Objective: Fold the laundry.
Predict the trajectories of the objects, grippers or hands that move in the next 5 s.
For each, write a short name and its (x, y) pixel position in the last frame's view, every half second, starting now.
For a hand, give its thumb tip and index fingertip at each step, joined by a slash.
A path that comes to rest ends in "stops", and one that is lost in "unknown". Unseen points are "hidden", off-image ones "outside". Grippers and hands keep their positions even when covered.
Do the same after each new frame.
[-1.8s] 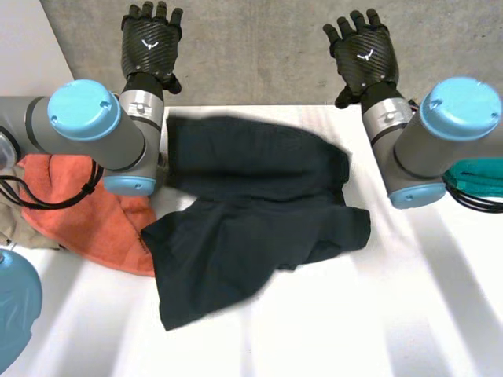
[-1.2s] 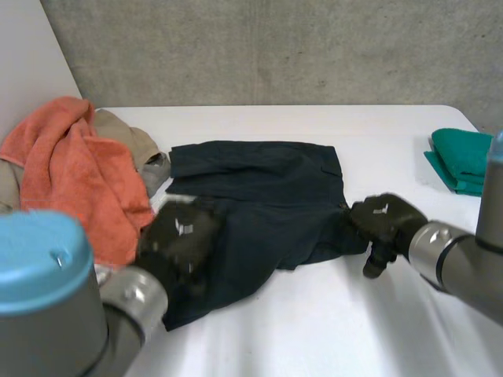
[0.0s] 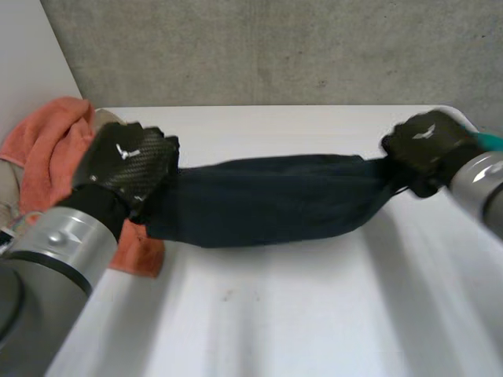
black shorts: (269, 200) (297, 171) (305, 112) (310, 140) (320, 169) (328, 182) (333, 191) (316, 179) (300, 134) (284, 51) (277, 165)
left robot hand: (161, 196)/(174, 163) (187, 115)/(196, 88) (171, 99)/(181, 33) (211, 198)/(215, 145) (195, 209)/(202, 177) (188, 197)/(197, 143) (214, 219)/(223, 182) (183, 179)/(193, 156) (141, 71)/(152, 49) outside (190, 218)/(211, 177)
right robot hand: (402, 182)/(385, 155) (412, 123)/(395, 96) (395, 88)/(376, 55) (359, 110)/(338, 80) (346, 117)/(321, 86) (374, 121)/(351, 91) (379, 135)/(357, 108) (406, 139)/(383, 108) (422, 88)/(402, 55) outside (348, 188)/(332, 163)

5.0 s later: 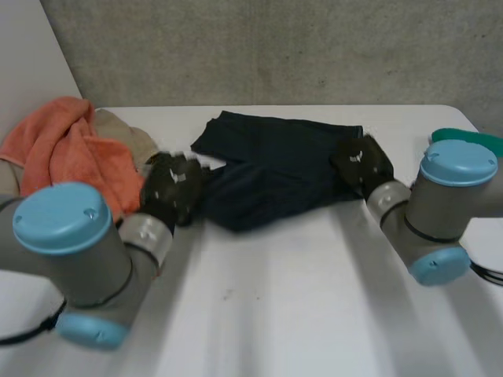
black shorts: (277, 165) (279, 273) (287, 203) (289, 211) (310, 219) (331, 226) (342, 228) (330, 229) (292, 238) (283, 240) (285, 241)
left robot hand: (190, 218)/(211, 177) (198, 347)/(215, 320) (207, 156)/(221, 126) (204, 176)/(226, 119) (208, 177)/(228, 111) (211, 179)/(230, 103) (221, 192)/(239, 113) (221, 198)/(240, 120) (209, 201)/(226, 123) (239, 201)/(261, 129) (244, 236)/(262, 189)
right robot hand: (348, 188)/(332, 163) (410, 297)/(391, 271) (377, 169)/(363, 145) (389, 234)/(373, 201) (373, 218)/(346, 171) (356, 201)/(320, 140) (436, 245)/(413, 186) (438, 217)/(418, 182) (262, 258)/(245, 232) (309, 227)/(287, 164) (335, 247)/(307, 186)

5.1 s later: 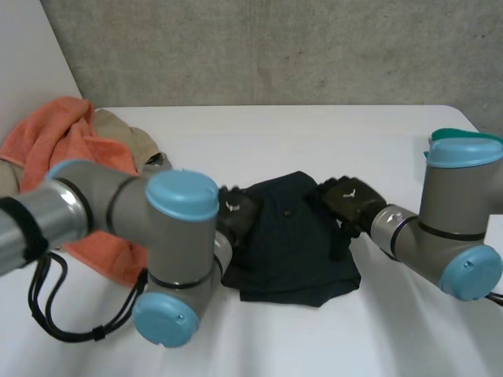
black shorts: (286, 242) (283, 242) (276, 226) (300, 198) (443, 119) (473, 145) (473, 155) stops
orange towel: (83, 190) (83, 190) (83, 190) (83, 190) (83, 190) (83, 190) (83, 190) (83, 190) (104, 182) (108, 179) (101, 163)
left robot hand: (243, 245)/(260, 203) (278, 181)/(337, 98) (277, 182)/(339, 107) (282, 182)/(346, 111) (306, 184)/(373, 92) (313, 195)/(379, 104) (232, 139)/(271, 43) (125, 165)/(147, 106) (130, 147)/(147, 110) (141, 197)/(169, 147) (140, 178)/(152, 153)
right robot hand: (336, 255)/(307, 196) (329, 299)/(297, 232) (320, 263)/(296, 216) (313, 235)/(296, 203) outside outside (468, 115)/(441, 38) (425, 181)/(391, 111) (416, 210)/(383, 137) (407, 229)/(377, 156) (406, 239)/(376, 168)

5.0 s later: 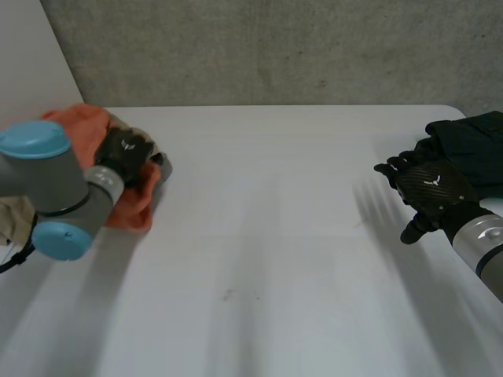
orange towel: (101, 163) (207, 198) (250, 212) (260, 190) (296, 154) (318, 124) (294, 109) (280, 113) (274, 183) (279, 198) (292, 237)
left robot hand: (140, 178)/(152, 153) (264, 185)/(291, 120) (189, 196)/(209, 130) (146, 218)/(164, 158) (157, 214)/(169, 172) (158, 172)/(165, 144) (132, 98)/(143, 64) (127, 106)/(137, 74) (142, 220)/(155, 184) (124, 232)/(142, 200) (120, 232)/(143, 200)
right robot hand: (406, 239)/(376, 168) (411, 236)/(384, 164) (386, 287)/(370, 213) (378, 196)/(365, 145) outside outside (446, 22)/(442, 0) outside (424, 207)/(412, 177) (446, 223)/(430, 193) (476, 233)/(456, 208)

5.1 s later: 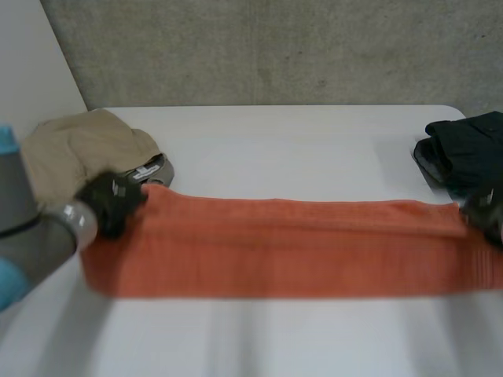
orange towel: (295, 247) (302, 85) (293, 157) (299, 241) (299, 228) (312, 231) (339, 242) (293, 238) (283, 240) (273, 242) (267, 243)
left robot hand: (119, 232)/(144, 200) (115, 104)/(127, 65) (132, 167)/(148, 131) (138, 230)/(159, 197) (167, 200)/(192, 143) (159, 217)/(186, 152) (157, 210)/(182, 141) (163, 217)/(187, 146) (169, 214)/(192, 140) (175, 211)/(197, 134) (234, 228)/(256, 153)
right robot hand: (483, 236)/(462, 212) (496, 97)/(487, 64) (473, 161)/(459, 132) (482, 227)/(463, 202) (460, 217)/(445, 182) (475, 256)/(454, 214) outside (225, 255)/(207, 225) (246, 251)/(219, 205) (267, 248)/(232, 185) (304, 245)/(282, 173)

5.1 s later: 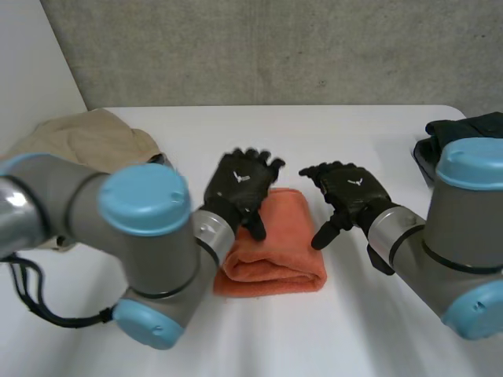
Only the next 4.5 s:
orange towel: (267, 243) (267, 244) (265, 244) (262, 220) (403, 107) (485, 72) (487, 103) (489, 135) (489, 141) (489, 141)
khaki shorts: (79, 179) (79, 179) (79, 179) (79, 179) (79, 179) (79, 179) (79, 179) (79, 179) (87, 170) (96, 159)
left robot hand: (259, 236)/(281, 163) (246, 234)/(280, 163) (263, 233)/(312, 160) (264, 215)/(314, 139) (258, 192)/(307, 109) (232, 173)/(275, 87) (191, 155)/(223, 68) (150, 136)/(171, 50) (142, 131)/(159, 68) (141, 129)/(156, 91)
right robot hand: (316, 244)/(301, 173) (310, 264)/(283, 192) (297, 286)/(267, 222) (290, 243)/(267, 193) outside outside outside (402, 163)/(376, 84) (407, 198)/(378, 122) (413, 237)/(381, 166)

